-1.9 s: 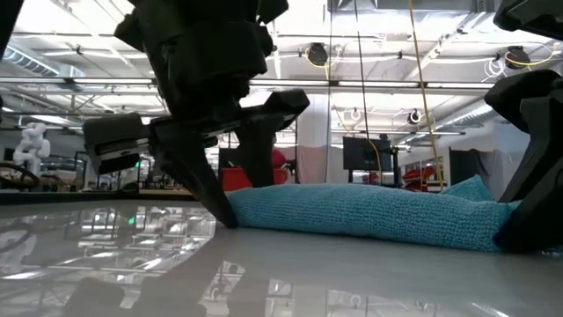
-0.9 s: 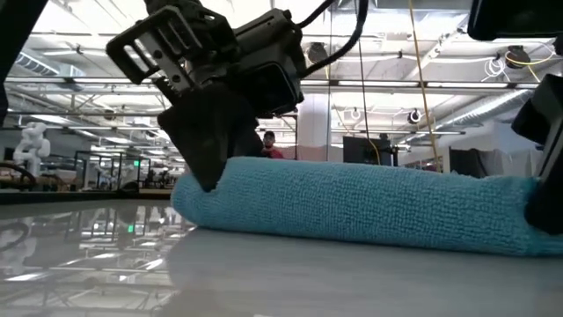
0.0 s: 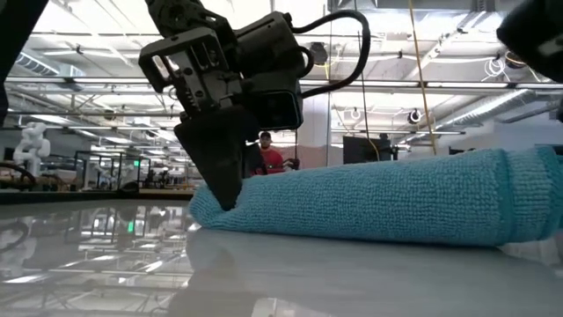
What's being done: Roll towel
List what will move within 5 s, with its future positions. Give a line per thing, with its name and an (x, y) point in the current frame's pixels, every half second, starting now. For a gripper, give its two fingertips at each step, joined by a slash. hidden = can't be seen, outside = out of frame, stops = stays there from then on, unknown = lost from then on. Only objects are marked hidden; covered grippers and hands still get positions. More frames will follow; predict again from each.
blue towel: (383, 200) (383, 202) (372, 203) (361, 204) (352, 204) (352, 204) (355, 208) (365, 211) (384, 183) (375, 196) (366, 205)
robot's left gripper: (233, 208)/(232, 206) (237, 208)/(236, 206) (242, 206)/(241, 205) (242, 216)/(234, 206) (257, 181)/(233, 169) (267, 144)/(235, 155) (247, 186)/(210, 205) (254, 214)/(227, 229) (225, 185)/(223, 184) (237, 179)/(236, 178) (237, 201)/(236, 200)
robot's right gripper: outside (556, 158)/(478, 134) (530, 240)/(461, 194) (490, 246)/(456, 210) (472, 248)/(465, 239) (474, 251)/(474, 250) (477, 254)/(477, 254) (478, 249)/(478, 249) (510, 142)/(510, 142) (476, 156)/(476, 157) (467, 187)/(466, 188)

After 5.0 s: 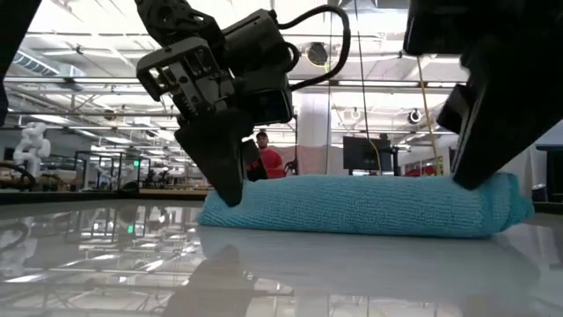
blue towel: (366, 205) (364, 205) (361, 204) (359, 203) (354, 200) (349, 197) (346, 188) (355, 170) (372, 162) (404, 168) (426, 188)
robot's left gripper: (237, 201)/(236, 200) (239, 203)/(238, 202) (235, 203)/(235, 202) (212, 193)/(211, 192) (204, 191)/(202, 187) (205, 180)/(191, 163) (191, 113)/(146, 118) (214, 176)/(184, 202) (252, 179)/(223, 208) (271, 194)/(240, 223) (252, 227)/(248, 229)
robot's right gripper: (467, 183)/(464, 185) (525, 168)/(465, 159) (462, 234)/(440, 210) (491, 221)/(488, 221) (416, 144)/(416, 144) (455, 209)/(455, 209) (433, 171)/(433, 172) (394, 108)/(394, 110) (399, 91)/(399, 97) (417, 42)/(413, 84) outside/(536, 67)

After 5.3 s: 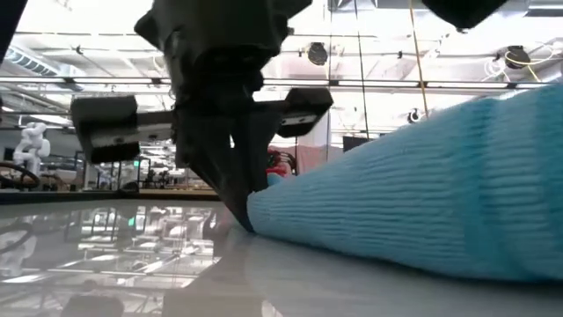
blue towel: (431, 195) (412, 195) (393, 195) (374, 195) (387, 196) (400, 196) (403, 197) (410, 205) (398, 212) (351, 204) (305, 202)
robot's left gripper: (239, 235)/(235, 236) (229, 218)/(226, 217) (230, 178)/(227, 176) (229, 162)/(223, 156) (300, 133)/(269, 104) (260, 92)/(187, 69) (291, 148)/(224, 153) (326, 154)/(278, 162) (313, 221)/(277, 226) (274, 214)/(254, 212) (254, 210)/(238, 206)
robot's right gripper: outside outside/(466, 40) (511, 136)/(437, 128) (541, 201)/(496, 177) outside/(546, 221) outside outside outside (532, 224)/(530, 219) (413, 208)/(414, 204) (371, 202)/(372, 198)

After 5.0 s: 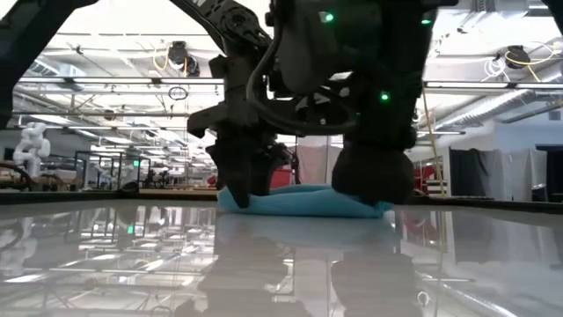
robot's left gripper: (254, 210)/(238, 206) (253, 158)/(238, 150) (221, 75)/(203, 59) outside (148, 62)/(131, 46) (145, 89)/(131, 75) (147, 102)/(141, 87) (145, 97)/(134, 80) stops
robot's right gripper: (371, 202)/(372, 198) (349, 141)/(351, 136) (386, 32)/(386, 35) outside (508, 16)/(483, 31) (521, 39)/(495, 51) (559, 16)/(523, 31) stops

